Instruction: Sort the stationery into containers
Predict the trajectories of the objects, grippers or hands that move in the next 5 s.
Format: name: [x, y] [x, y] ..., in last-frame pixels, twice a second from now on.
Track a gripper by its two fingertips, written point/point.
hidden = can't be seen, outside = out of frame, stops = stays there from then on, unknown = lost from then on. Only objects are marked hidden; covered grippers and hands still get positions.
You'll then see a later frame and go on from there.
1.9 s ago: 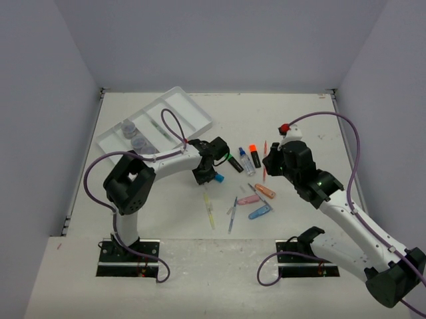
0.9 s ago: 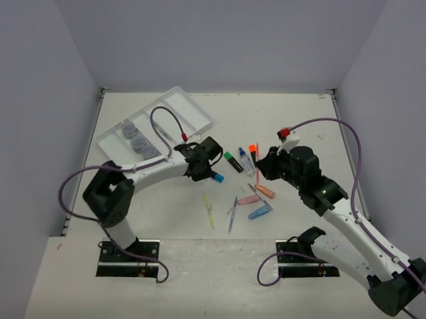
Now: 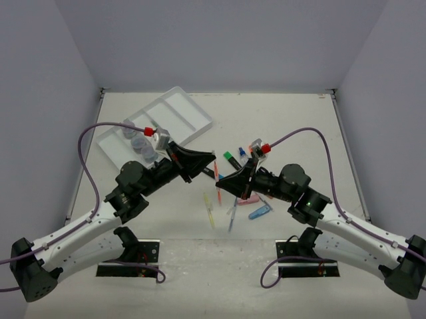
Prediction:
thin orange pen: [218, 183] [219, 183] [219, 180] [219, 175] [217, 167] [214, 164] [213, 166] [212, 169] [212, 170] [213, 167] [208, 161]
clear cap of orange pen: [213, 154] [212, 153] [213, 154] [214, 152] [212, 148] [209, 145] [208, 147] hidden hidden hidden hidden
robot's left gripper: [214, 154]/[214, 154] [212, 155]/[213, 155] [214, 154]/[215, 155] [214, 152]/[214, 153] [214, 150]/[215, 151] [216, 155]/[217, 155] [215, 158]/[216, 162] [205, 135]/[215, 151] [212, 135]/[218, 143] [218, 140]/[218, 141] [208, 129]/[209, 129]
robot's right gripper: [217, 182]/[217, 182] [218, 182]/[218, 181] [218, 180]/[219, 179] [216, 172]/[217, 171] [217, 168]/[217, 167] [213, 165]/[214, 164] [203, 176]/[203, 175] [204, 177]/[205, 176] [203, 179]/[204, 178] [204, 174]/[205, 173] [198, 163]/[199, 161]

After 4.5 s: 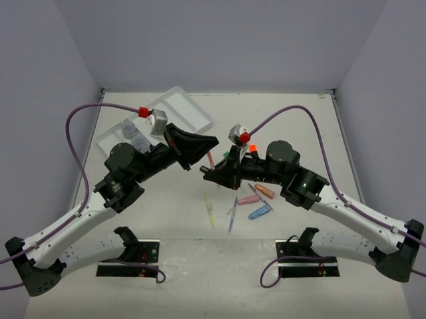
thin orange pen: [213, 167] [208, 161] [197, 153] [180, 143] [162, 133] [158, 133] [157, 139] [154, 143] stops
robot's left gripper: [218, 140]/[218, 141] [208, 129]/[209, 129] [206, 140]/[210, 142] [204, 132]/[204, 133] [154, 118]/[155, 117] [149, 128]/[157, 121] [145, 120]/[163, 106] [133, 155]/[156, 148] [134, 161]/[157, 157] stops
robot's right gripper: [204, 174]/[205, 173] [198, 163]/[199, 161] [196, 162]/[196, 161] [195, 168]/[208, 149] [230, 155]/[252, 147] [229, 157]/[251, 150] [223, 161]/[245, 155] [222, 193]/[243, 194] [230, 210]/[237, 210] [232, 214]/[237, 214] [233, 216]/[236, 216]

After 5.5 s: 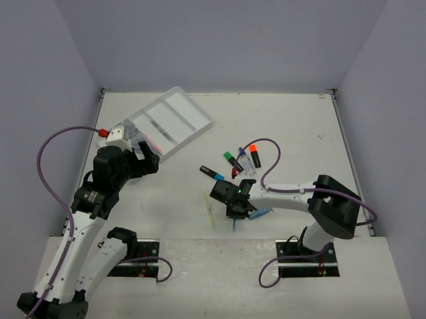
thin blue pen: [235, 214] [244, 200] [263, 185] [267, 183] [256, 183] [246, 184] [229, 186] [205, 189] [207, 185] [208, 183] [208, 181]
clear cap of blue pen: hidden [230, 210] hidden hidden hidden hidden hidden [198, 151] [200, 152] [202, 153] [203, 153]
robot's left gripper: [134, 161]/[158, 157] [141, 163]/[164, 160] [213, 194]/[226, 200] [227, 204]/[232, 207] [229, 208]/[231, 209] [226, 201]/[226, 201] [193, 139]/[193, 139] [198, 150]/[199, 150] [200, 152]/[200, 152] [203, 152]/[203, 152] [204, 153]/[204, 153]
robot's right gripper: [234, 216]/[236, 216] [239, 202]/[241, 203] [269, 182]/[271, 183] [272, 187]/[274, 187] [272, 188]/[274, 189] [264, 187]/[266, 187] [211, 200]/[212, 199] [202, 193]/[202, 192] [206, 189]/[207, 188] [208, 187]/[209, 186] [208, 184]/[209, 183]

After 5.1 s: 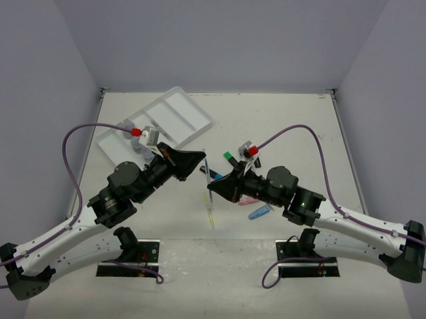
clear cap of blue pen: [204, 153] [206, 151] [207, 150] [204, 147] stops
robot's left gripper: [204, 152]/[204, 152] [206, 151]/[206, 151] [206, 150]/[206, 150] [204, 147]/[204, 147] stops

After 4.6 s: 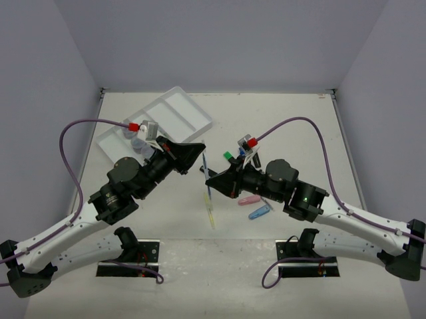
thin blue pen: [207, 176] [208, 176] [209, 175] [209, 174] [209, 172] [210, 165] [209, 158] [206, 160] [205, 157] [204, 160] [206, 163]
clear cap of blue pen: [203, 144] [203, 144] [204, 144] [204, 144] [204, 143] [205, 139] [207, 136] [199, 138] [198, 135] [198, 138] hidden
robot's left gripper: [203, 144]/[203, 144] [204, 144]/[204, 144] [204, 144]/[204, 144] [203, 144]/[203, 144] [205, 143]/[205, 143] [208, 142]/[208, 142] [210, 143]/[217, 146] [212, 148]/[213, 149] [203, 142]/[218, 156] [192, 131]/[206, 144] [203, 130]/[206, 132]
robot's right gripper: [207, 181]/[207, 180] [207, 180]/[208, 179] [209, 180]/[210, 179] [208, 180]/[209, 179] [208, 177]/[209, 176] [211, 168]/[212, 167] [208, 162]/[209, 161] [202, 165]/[205, 162] [196, 169]/[197, 168] [197, 172]/[197, 171] [199, 175]/[200, 174]

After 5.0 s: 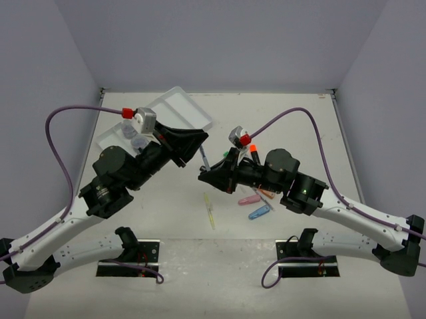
thin blue pen: [206, 163] [200, 157] [195, 151] [201, 161] [208, 160] [203, 152] [173, 126] [157, 130] [152, 140] stops
clear cap of blue pen: hidden hidden [183, 130] hidden [205, 138] [207, 137] hidden hidden [144, 132] hidden [142, 130]
robot's left gripper: [203, 130]/[206, 132] [208, 137]/[209, 137] [190, 119]/[191, 119] [195, 131]/[198, 133] [188, 134]/[202, 143] [218, 147]/[219, 147] [158, 104]/[159, 104] [151, 123]/[151, 123] [143, 125]/[158, 114] [146, 130]/[167, 121] [133, 156]/[157, 153]
robot's right gripper: [199, 175]/[200, 174] [202, 177]/[202, 175] [189, 160]/[190, 158] [192, 172]/[193, 171] [198, 173]/[199, 172] [201, 170]/[201, 168] [224, 174]/[243, 171] [235, 176]/[255, 174] [228, 176]/[248, 174] [205, 194]/[220, 191] [204, 212]/[209, 210]

